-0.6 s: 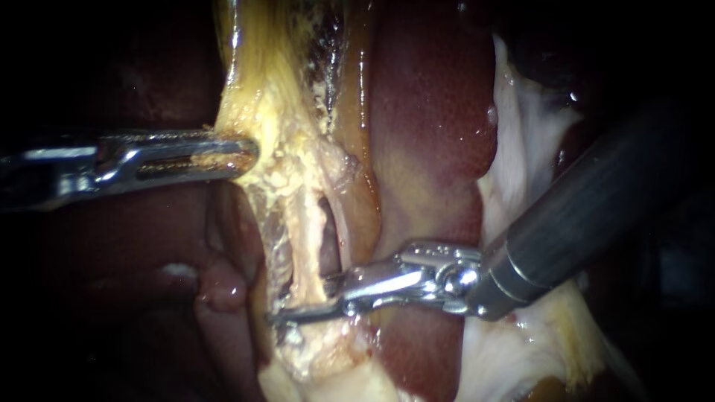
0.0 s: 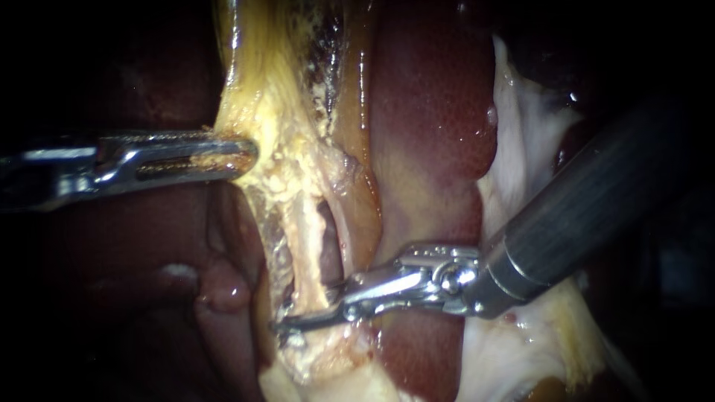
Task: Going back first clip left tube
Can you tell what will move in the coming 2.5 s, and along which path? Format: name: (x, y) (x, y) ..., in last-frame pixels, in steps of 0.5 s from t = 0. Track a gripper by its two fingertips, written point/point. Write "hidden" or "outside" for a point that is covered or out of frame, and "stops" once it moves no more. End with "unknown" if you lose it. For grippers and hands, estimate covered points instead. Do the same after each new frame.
white surgical clip: (309, 322) (307, 319) (309, 312) (312, 305) stops
right gripper: (276, 325)/(276, 329) (274, 323)/(274, 327) (310, 290)/(317, 325) (346, 257)/(361, 323) (378, 220)/(391, 294) (403, 191)/(414, 270)

